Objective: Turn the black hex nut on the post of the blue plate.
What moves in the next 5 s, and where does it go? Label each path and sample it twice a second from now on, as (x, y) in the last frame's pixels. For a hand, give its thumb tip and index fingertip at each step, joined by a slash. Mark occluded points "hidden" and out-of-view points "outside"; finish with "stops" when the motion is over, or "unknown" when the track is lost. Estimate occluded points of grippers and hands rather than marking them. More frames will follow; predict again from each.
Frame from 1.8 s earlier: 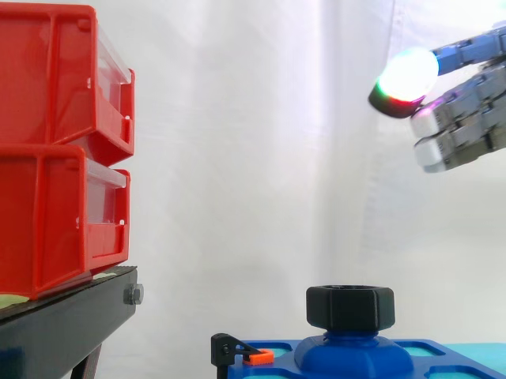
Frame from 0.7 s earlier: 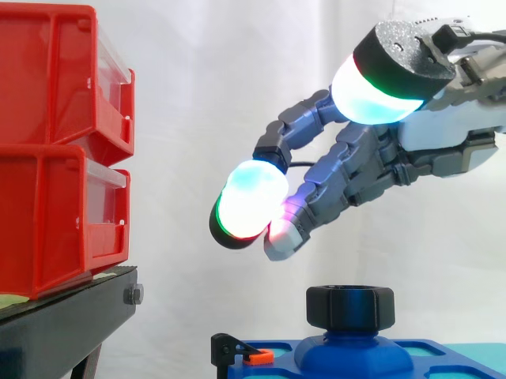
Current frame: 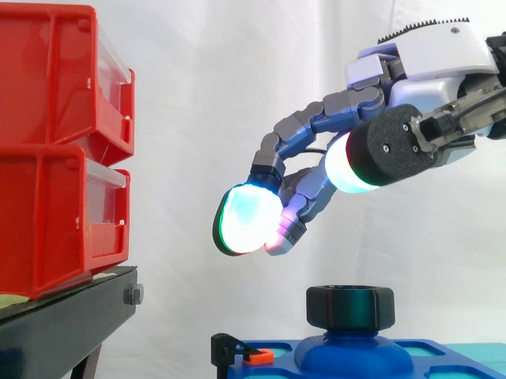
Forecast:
robot hand with glowing fingertips: (337, 172)/(245, 243) (356, 201)/(262, 261) (376, 230)/(278, 280) (388, 250)/(290, 291) (389, 254)/(297, 290) (391, 254)/(301, 287) (396, 256)/(293, 291) (401, 257)/(285, 295) (396, 258)/(281, 293) (383, 259)/(284, 286) (389, 255)/(286, 288)

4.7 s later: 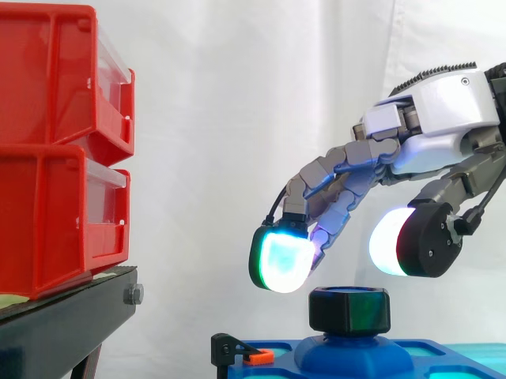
robot hand with glowing fingertips: (382, 258)/(286, 284) (393, 253)/(286, 290) (401, 257)/(288, 295) (398, 260)/(291, 294) (394, 262)/(295, 293) (398, 260)/(296, 292) (411, 254)/(291, 290) (421, 245)/(286, 290) (421, 250)/(283, 295) (416, 271)/(284, 305) (411, 280)/(286, 311)

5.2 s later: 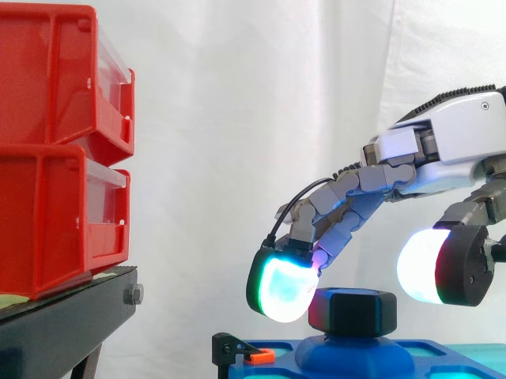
robot hand with glowing fingertips: (410, 283)/(287, 313) (403, 279)/(292, 305) (403, 272)/(284, 291) (417, 289)/(276, 297) (437, 313)/(285, 322) (430, 318)/(289, 322) (421, 312)/(294, 314) (414, 289)/(288, 292) (414, 266)/(279, 273) (455, 295)/(297, 311) (458, 301)/(306, 320)

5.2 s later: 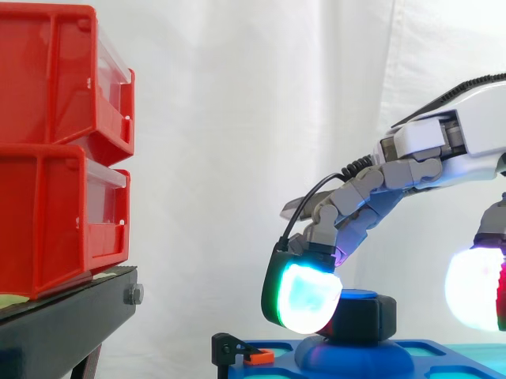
robot hand with glowing fingertips: (459, 304)/(309, 324) (446, 299)/(304, 315) (439, 312)/(300, 317) (432, 311)/(297, 311) (427, 293)/(291, 297) (448, 295)/(292, 303) (475, 311)/(302, 323) (471, 314)/(305, 324) (464, 314)/(304, 321) (452, 310)/(300, 313) (444, 307)/(297, 307)

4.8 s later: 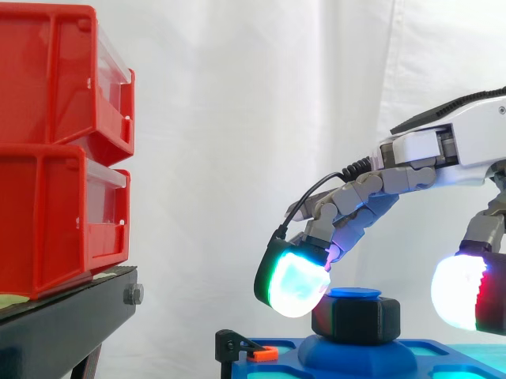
robot hand with glowing fingertips: (444, 307)/(297, 308) (438, 304)/(300, 304) (427, 276)/(296, 279) (444, 270)/(298, 279) (464, 298)/(297, 304) (454, 333)/(287, 337) (441, 338)/(281, 338) (432, 335)/(281, 333) (428, 337)/(283, 333) (425, 340)/(286, 335) (408, 345)/(300, 336)

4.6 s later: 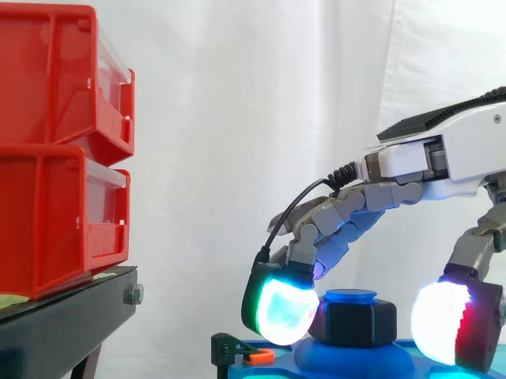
robot hand with glowing fingertips: (425, 340)/(287, 336) (404, 347)/(303, 336) (398, 343)/(305, 336) (404, 348)/(305, 333) (411, 335)/(293, 322) (423, 277)/(282, 291) (470, 203)/(332, 263) (504, 104)/(401, 169) (504, 93)/(438, 136) (504, 114)/(451, 149) (504, 111)/(449, 144)

